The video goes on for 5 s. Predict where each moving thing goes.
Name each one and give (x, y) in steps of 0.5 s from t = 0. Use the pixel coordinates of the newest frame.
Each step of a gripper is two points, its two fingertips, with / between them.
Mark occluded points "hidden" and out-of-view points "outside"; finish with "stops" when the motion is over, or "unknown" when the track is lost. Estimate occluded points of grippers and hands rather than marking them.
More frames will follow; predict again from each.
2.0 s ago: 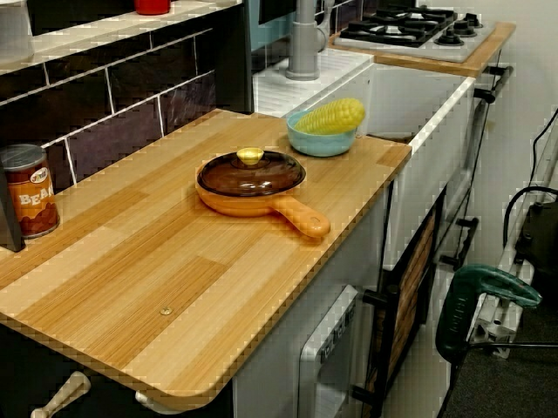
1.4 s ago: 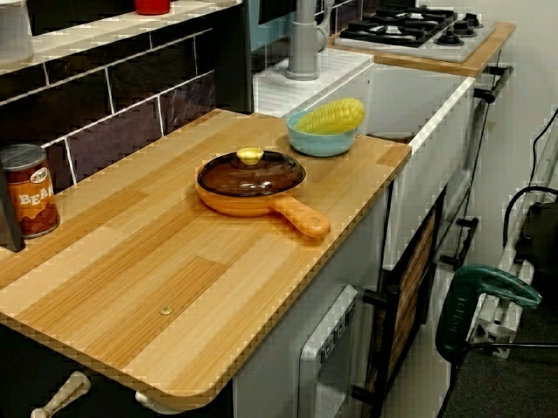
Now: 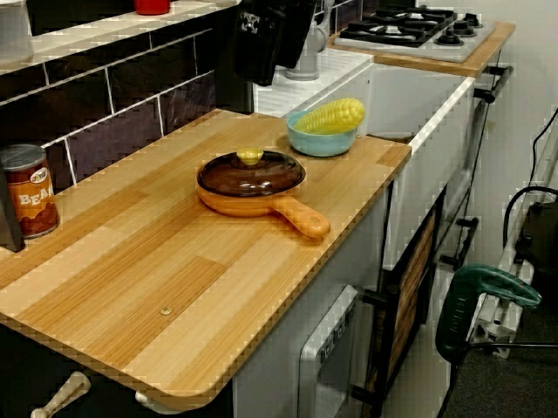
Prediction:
black robot gripper: (253, 82)/(281, 64) (258, 86)/(287, 68) (264, 90)/(292, 72) (261, 107)/(290, 90) (254, 133)/(282, 116) (257, 135)/(285, 118) (261, 137)/(288, 121) (258, 142)/(284, 127) (251, 150)/(276, 137) (250, 153)/(275, 139) (248, 156)/(274, 140)

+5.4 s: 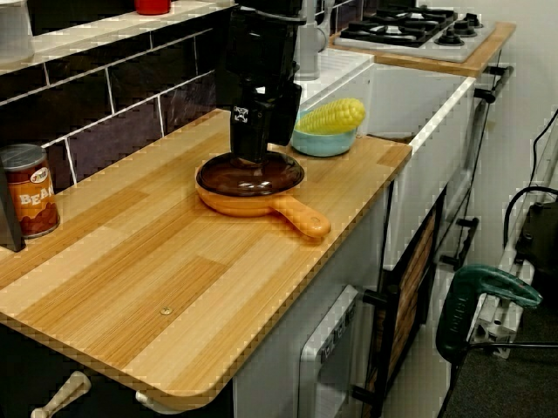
brown glass lid with yellow knob: (251, 172) (251, 172) (251, 172) (251, 172) (251, 172) (251, 172) (252, 167) (254, 160) (255, 153) (229, 154) (204, 161)
black robot gripper: (247, 159)/(274, 142) (242, 161)/(269, 143) (237, 164)/(264, 145) (236, 165)/(262, 146) (236, 165)/(262, 147) (237, 165)/(262, 149) (242, 160)/(263, 146) (248, 153)/(265, 142) (255, 145)/(266, 138) (230, 145)/(241, 137) (206, 152)/(218, 143)

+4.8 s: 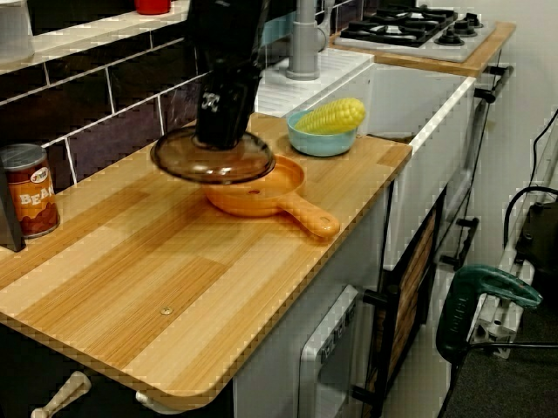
brown glass lid with yellow knob: (213, 154) (191, 172) (170, 189) (168, 204) (180, 216) (187, 228) (174, 233) (163, 238) stops
black robot gripper: (214, 145)/(226, 137) (192, 163)/(205, 153) (170, 180)/(185, 169) (167, 192)/(183, 179) (176, 199)/(193, 185) (185, 204)/(203, 188) (190, 204)/(212, 182) (196, 198)/(221, 173) (208, 175)/(235, 153) (220, 153)/(248, 134) (240, 128)/(269, 112)

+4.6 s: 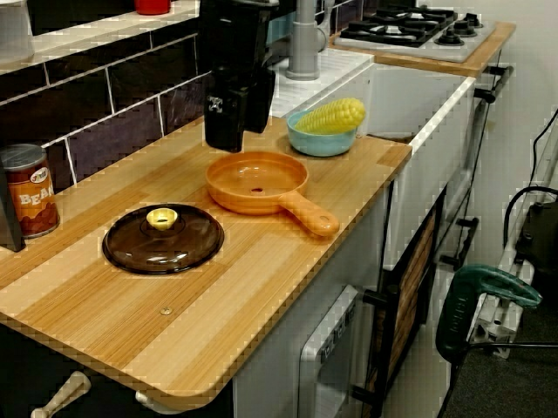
black robot gripper: (222, 148)/(250, 130) (245, 123)/(273, 107) (267, 98)/(296, 85) (286, 88)/(314, 75) (301, 87)/(328, 75) (315, 89)/(340, 76) (322, 100)/(346, 86) (328, 110)/(352, 96) (329, 116)/(353, 100) (329, 121)/(352, 104) (330, 125)/(353, 108)

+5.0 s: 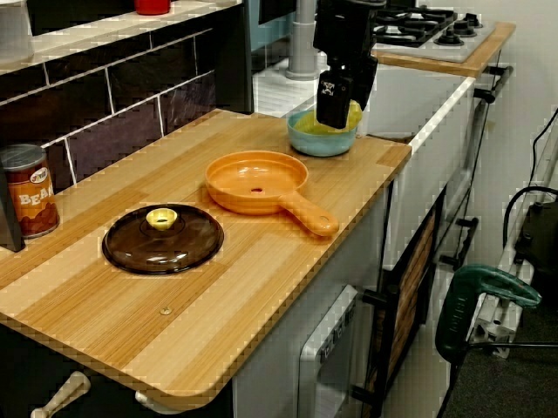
yellow toy corn cob: (329, 119) (327, 119) (327, 121) (325, 120) (314, 104) (304, 89) (293, 100) (283, 118) (273, 135) (272, 151) (271, 168)
black robot gripper: (330, 125)/(353, 108) (336, 132)/(357, 115) (339, 135)/(358, 119) (340, 134)/(357, 119) (333, 119)/(352, 102) (327, 104)/(346, 86) (316, 114)/(336, 97) (303, 131)/(323, 114) (290, 148)/(311, 132) (289, 151)/(312, 133) (288, 153)/(313, 134)

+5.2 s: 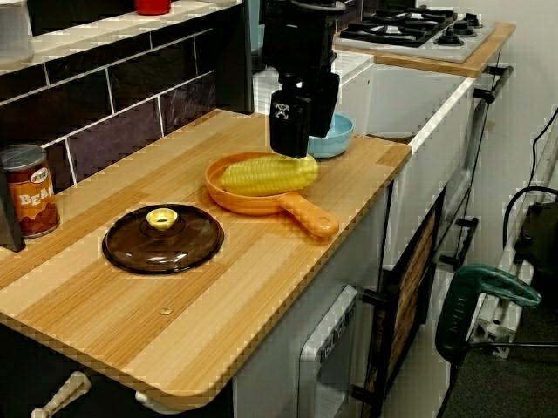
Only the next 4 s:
black robot gripper: (288, 154)/(313, 135) (289, 140)/(314, 124) (290, 126)/(314, 113) (292, 115)/(315, 106) (293, 122)/(317, 111) (295, 128)/(318, 117) (292, 134)/(315, 121) (287, 141)/(310, 126) (285, 148)/(308, 132)

